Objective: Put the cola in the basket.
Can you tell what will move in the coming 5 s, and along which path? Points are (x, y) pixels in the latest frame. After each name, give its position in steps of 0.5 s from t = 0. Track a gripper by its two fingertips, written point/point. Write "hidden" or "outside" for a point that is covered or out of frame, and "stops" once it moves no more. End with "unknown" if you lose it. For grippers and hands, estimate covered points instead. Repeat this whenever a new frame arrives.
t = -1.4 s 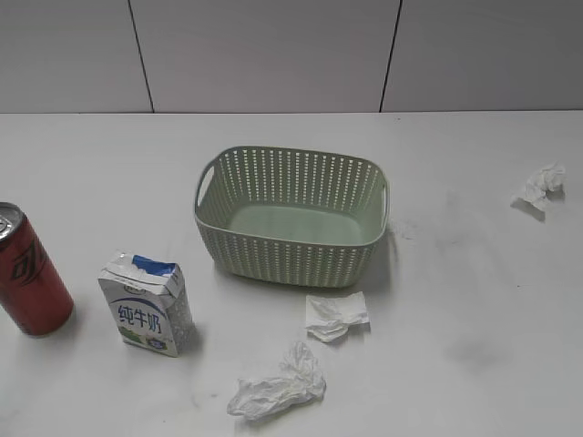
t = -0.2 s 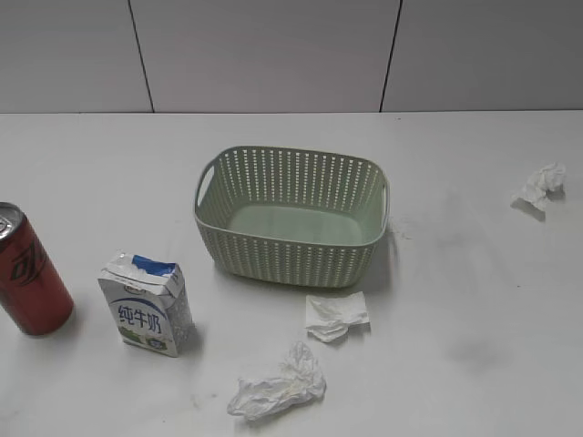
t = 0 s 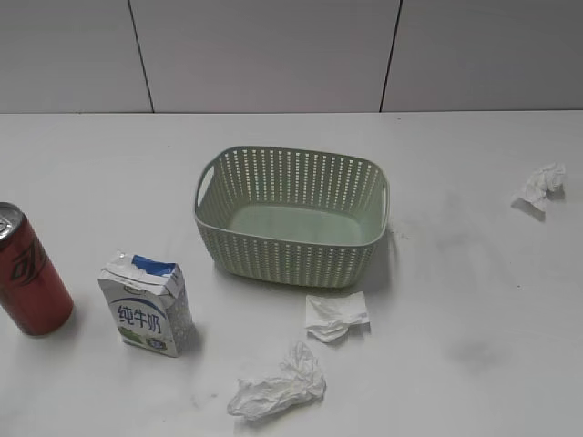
red cola can: (25, 269) (25, 269) (25, 269) (31, 261) (41, 248) stops
robot's left gripper: outside outside outside outside/(2, 210) outside outside outside stops

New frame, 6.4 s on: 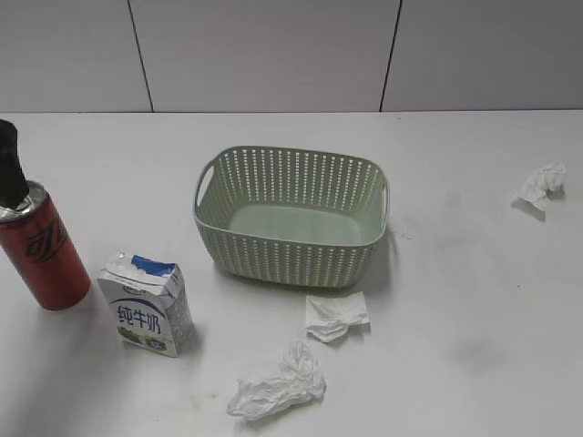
red cola can: (43, 246) (43, 246) (43, 246) (42, 246) (27, 205) (141, 167) (251, 145) (277, 195) (281, 196) stops
robot's left gripper: outside/(10, 196) outside/(28, 198) outside/(49, 225) (3, 225)/(50, 232) outside/(37, 208) (66, 15)/(113, 28) (238, 115)/(278, 133) (265, 175)/(299, 197) (267, 172)/(308, 196) (253, 59)/(302, 79) (91, 17)/(143, 26)

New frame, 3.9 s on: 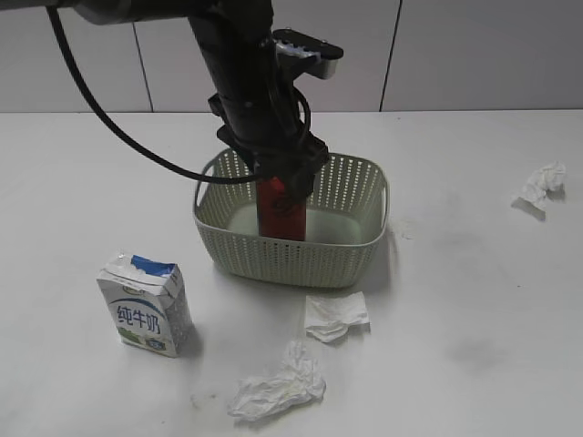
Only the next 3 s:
robot's left gripper: (268, 174)/(304, 197) (265, 83)/(313, 104) (115, 19)/(166, 30) outside/(50, 16) outside outside outside

